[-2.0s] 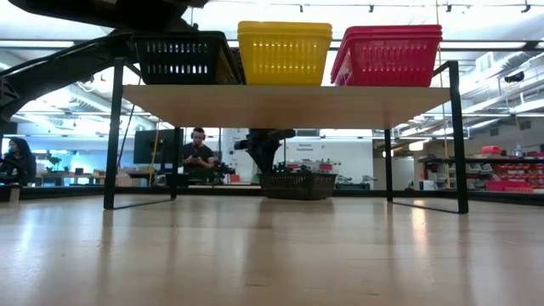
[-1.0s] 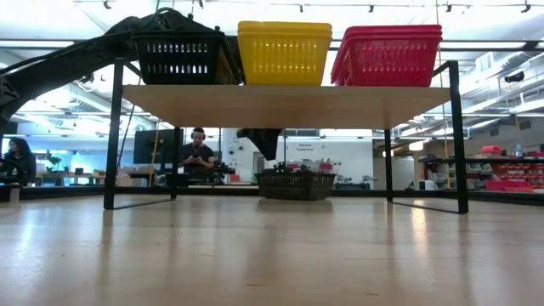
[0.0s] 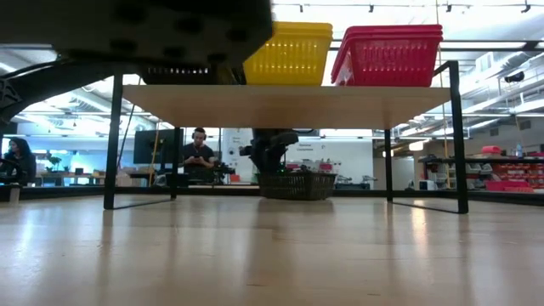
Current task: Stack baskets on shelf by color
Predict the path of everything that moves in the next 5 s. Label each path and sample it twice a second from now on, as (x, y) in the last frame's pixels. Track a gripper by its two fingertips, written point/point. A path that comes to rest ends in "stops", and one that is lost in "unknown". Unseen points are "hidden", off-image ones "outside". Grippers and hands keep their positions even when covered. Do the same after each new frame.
single black plastic basket: (297, 185) (289, 180) (280, 148) (259, 93) (239, 55) (220, 17) (209, 3) (202, 5) (196, 8) (193, 9) (191, 11)
robot's left gripper: (269, 180)/(275, 179) (268, 175)/(269, 175) (262, 138)/(263, 138) (241, 84)/(241, 83) (220, 20)/(220, 20) outside outside outside (208, 14)/(208, 12) (209, 16)/(208, 14) (214, 21)/(213, 19)

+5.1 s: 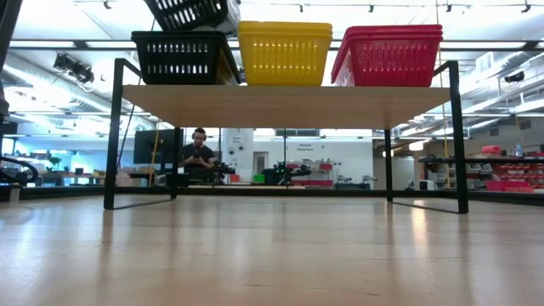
single black plastic basket: (191, 12) (183, 20) (175, 29) (177, 40) (179, 48) (179, 51) (179, 51) (179, 51) (179, 51) (184, 53) (188, 57)
robot's left gripper: (214, 22)/(213, 21) (207, 39)/(206, 37) (204, 41)/(202, 39) (208, 48)/(206, 46) (217, 61)/(213, 56) (217, 58)/(213, 50) (220, 49)/(213, 40) (223, 75)/(219, 68) (219, 53)/(214, 43) (203, 84)/(198, 75) (213, 92)/(211, 85)

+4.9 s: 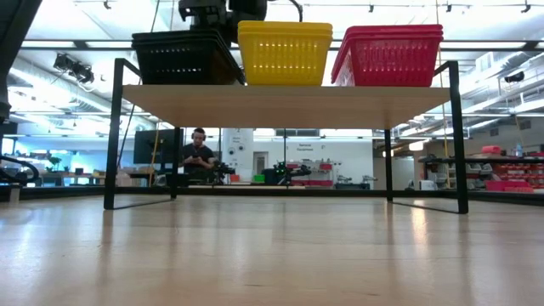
robot's left gripper: (214, 91)/(210, 84) (211, 89)/(209, 81) (201, 74)/(197, 63) (195, 66)/(191, 53) (194, 65)/(190, 53) (225, 41)/(224, 29) (246, 48)/(245, 40) (245, 60)/(242, 54) (248, 65)/(245, 58) (235, 65)/(231, 59) (235, 57)/(231, 50)

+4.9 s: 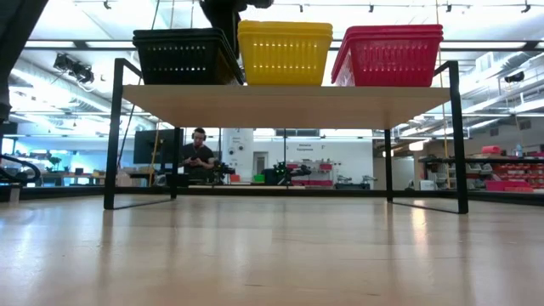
robot's left gripper: (235, 59)/(231, 51) (245, 53)/(240, 45) (240, 59)/(236, 51) (243, 68)/(238, 61) (233, 65)/(229, 58) outside outside outside outside outside (166, 24)/(166, 24)
robot's right gripper: outside outside outside outside outside outside outside outside outside (441, 8)/(441, 8) (449, 2)/(449, 2)

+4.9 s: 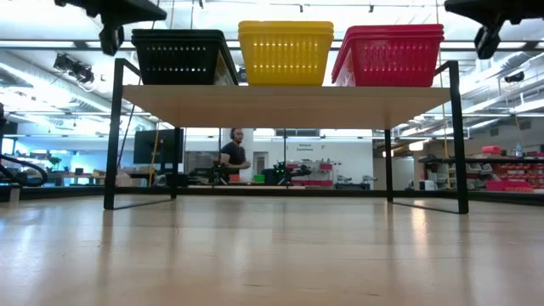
single black plastic basket: (184, 55) (184, 55) (193, 54) (201, 56) stops
stack of black baskets: (184, 59) (184, 59) (193, 59) (201, 60) stops
robot's left gripper: (167, 17)/(167, 17) (171, 45)/(171, 45) (165, 74)/(165, 74) (163, 54)/(163, 54) (162, 39)/(162, 38) (163, 26)/(163, 25) (163, 57)/(163, 57) (160, 76)/(160, 76) (157, 69)/(156, 68) (158, 60)/(157, 58) (158, 58)/(157, 56)
robot's right gripper: (446, 2)/(446, 3) (442, 17)/(442, 17) (430, 57)/(430, 57) (423, 65)/(423, 65) (426, 56)/(426, 56) (428, 52)/(427, 52) (428, 52)/(427, 52) (427, 65)/(427, 65) stops

